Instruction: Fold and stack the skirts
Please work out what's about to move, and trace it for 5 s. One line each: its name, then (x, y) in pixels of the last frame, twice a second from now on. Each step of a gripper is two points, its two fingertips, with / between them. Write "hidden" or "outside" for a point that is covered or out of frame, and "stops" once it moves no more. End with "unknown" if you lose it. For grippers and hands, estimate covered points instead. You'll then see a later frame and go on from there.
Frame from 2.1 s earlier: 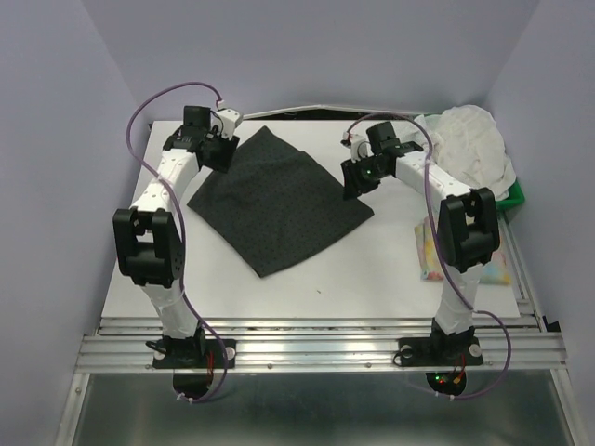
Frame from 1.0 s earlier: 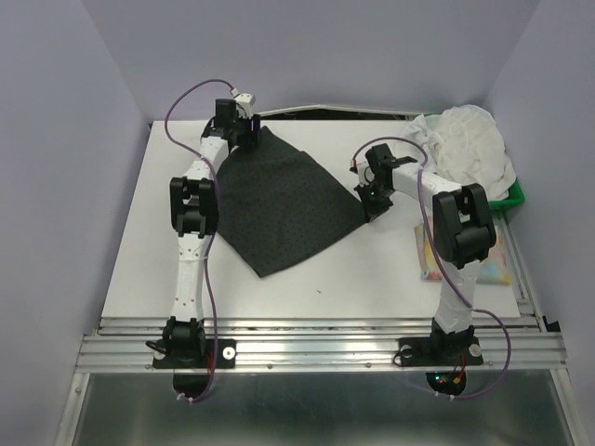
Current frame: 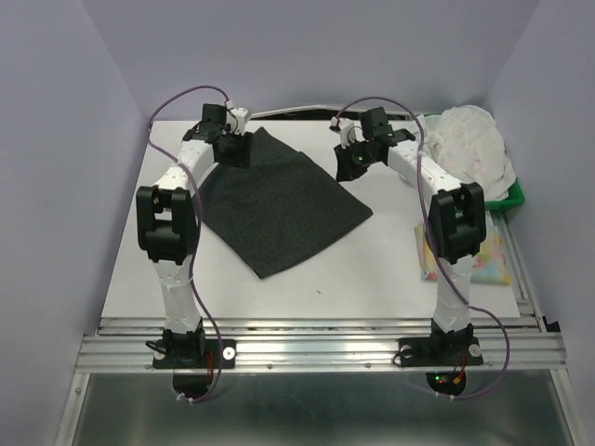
dark grey dotted skirt: (276, 203) (276, 209) (274, 214) (271, 211) (271, 211) (271, 211) (271, 211) (271, 211) (272, 211) stops
robot's left gripper: (235, 162)/(250, 166) (235, 207)/(246, 208) (260, 162)/(272, 166) (253, 185)/(261, 205) (281, 263)/(280, 282) (286, 282)/(286, 287) (280, 299)/(280, 299) (291, 283)/(290, 291) (292, 287)/(292, 287) (292, 300)/(291, 302) (279, 214)/(288, 235)
robot's right gripper: (336, 181)/(337, 180) (343, 227)/(344, 226) (298, 255)/(299, 254) (330, 162)/(335, 161) (325, 174)/(332, 171) (327, 177)/(335, 175) (329, 175)/(336, 172) (329, 175)/(336, 172) (329, 173)/(336, 170) (332, 166)/(339, 164) (328, 167)/(345, 157)

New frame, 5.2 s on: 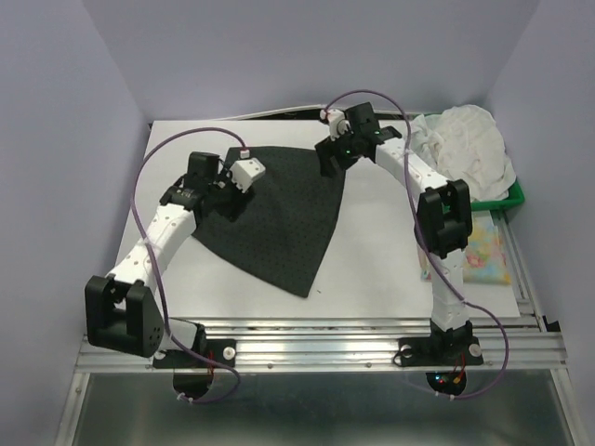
dark grey dotted skirt: (275, 216) (275, 216) (294, 215) (296, 222) (289, 233) (279, 246) (274, 253) (274, 253) (278, 251) (284, 245) (288, 235)
robot's left gripper: (235, 197)/(247, 210) (216, 236)/(222, 241) (247, 252)/(253, 260) (240, 187)/(251, 198) (233, 153)/(246, 159) (238, 157)/(250, 163) (226, 178)/(236, 184) (223, 180)/(233, 186) (221, 184)/(226, 187) (220, 180)/(228, 186) (226, 177)/(233, 183)
robot's right gripper: (320, 175)/(338, 162) (311, 232)/(325, 223) (339, 220)/(355, 211) (341, 198)/(354, 186) (331, 202)/(341, 192) (313, 245)/(319, 229) (332, 174)/(343, 160) (338, 183)/(348, 172) (341, 179)/(341, 178) (340, 168)/(340, 168) (340, 164)/(340, 164)

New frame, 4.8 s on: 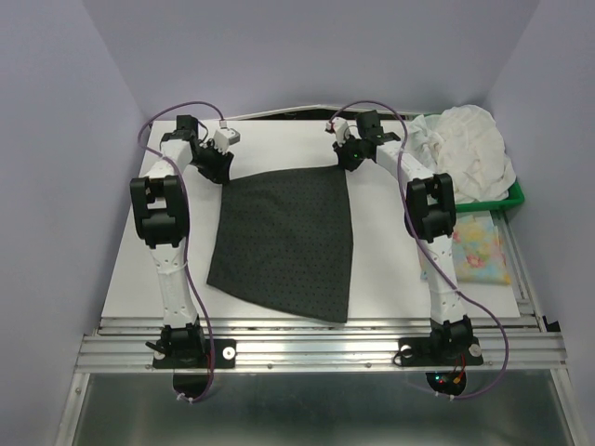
dark grey dotted skirt: (285, 242) (291, 226) (297, 211) (286, 198) (285, 230) (288, 228) (296, 219) (296, 217) (295, 216) (288, 215) (288, 215)
robot's left gripper: (223, 176)/(230, 182) (232, 180)/(234, 183) (232, 160)/(232, 160) (221, 167)/(221, 167) (223, 235)/(223, 235) (232, 237)/(232, 237) (229, 217)/(237, 231) (235, 218)/(243, 235) (251, 237)/(253, 240) (253, 224)/(259, 236) (294, 215)/(303, 228)
robot's right gripper: (340, 166)/(340, 166) (340, 163)/(340, 163) (346, 130)/(346, 130) (356, 129)/(356, 129) (350, 241)/(350, 241) (350, 209)/(350, 209) (346, 212)/(356, 197) (350, 235)/(359, 225) (347, 244)/(356, 241) (348, 212)/(361, 210) (345, 222)/(349, 223)

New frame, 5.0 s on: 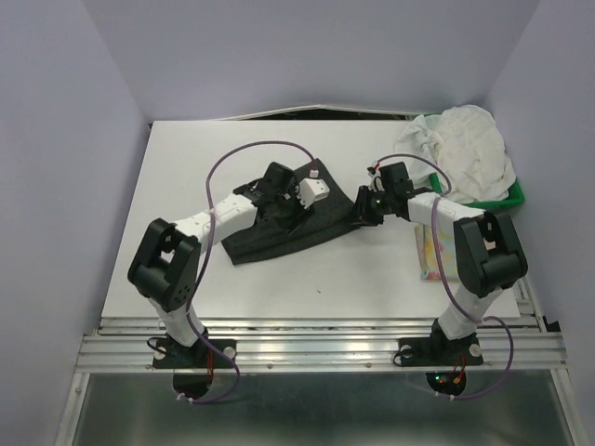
dark grey dotted skirt: (288, 215) (288, 215) (288, 215) (287, 219) (283, 224) (284, 227) (284, 228) (284, 230) (287, 235) stops
robot's left gripper: (294, 215)/(303, 228) (298, 226)/(302, 232) (300, 231)/(301, 231) (299, 234)/(299, 234) (296, 245)/(296, 245) (301, 251)/(301, 251) (301, 251)/(301, 251) (305, 249)/(305, 249) (310, 260)/(310, 260) stops
robot's right gripper: (345, 222)/(349, 223) (344, 229)/(347, 230) (344, 229)/(346, 230) (343, 231)/(344, 232) (345, 232)/(345, 232) (358, 218)/(365, 221) (357, 226)/(360, 227) (356, 227)/(356, 227) (358, 224)/(363, 226) (359, 190)/(368, 195) (347, 210)/(356, 214)

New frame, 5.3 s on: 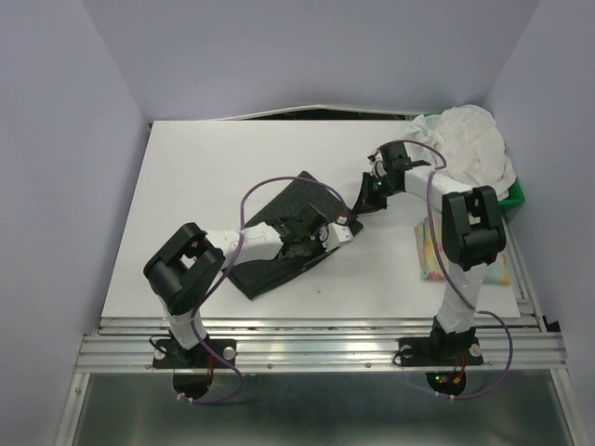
dark grey dotted skirt: (287, 236) (289, 234) (291, 234) (291, 236) (295, 231) (297, 222) (296, 221) (294, 220) (298, 218) (309, 218) (309, 218)
robot's left gripper: (312, 259)/(312, 259) (313, 259)/(313, 259) (309, 258)/(309, 258) (310, 265)/(313, 277) (275, 233)/(280, 244) (258, 264)/(259, 265) (288, 232)/(295, 249) (247, 247)/(251, 265) (271, 270)/(270, 280) (299, 253)/(300, 278) (309, 263)/(309, 287)
robot's right gripper: (352, 213)/(352, 213) (356, 215)/(356, 215) (357, 229)/(357, 229) (356, 227)/(356, 227) (361, 216)/(361, 216) (356, 186)/(360, 185) (346, 159)/(366, 156) (317, 227)/(331, 228) (325, 211)/(338, 208) (328, 183)/(342, 179) (321, 232)/(330, 234)

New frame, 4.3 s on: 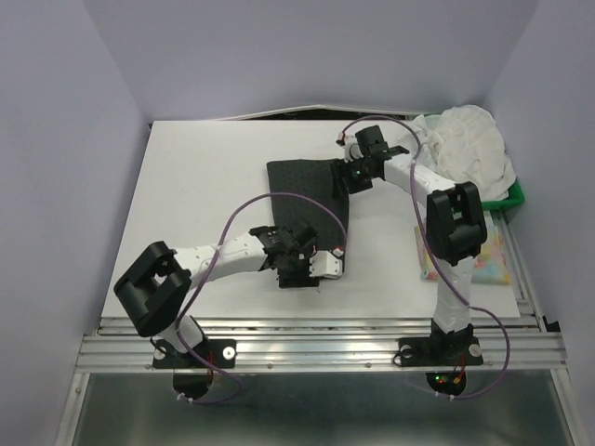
dark grey dotted skirt: (309, 218) (309, 218) (308, 218) (307, 216) (307, 231) (311, 241) (309, 242) (311, 234) stops
robot's left gripper: (298, 263)/(297, 285) (308, 258)/(308, 282) (314, 259)/(316, 279) (310, 266)/(310, 266) (308, 282)/(308, 282) (312, 286)/(312, 287) (315, 274)/(315, 276) (313, 242)/(313, 243) (314, 254)/(314, 255) stops
robot's right gripper: (332, 197)/(347, 193) (319, 208)/(327, 210) (321, 236)/(328, 238) (319, 235)/(326, 237) (308, 183)/(319, 184) (282, 206)/(288, 212) (277, 229)/(281, 232) (279, 242)/(283, 243) (270, 230)/(272, 233) (264, 244)/(266, 247) (263, 226)/(269, 231)

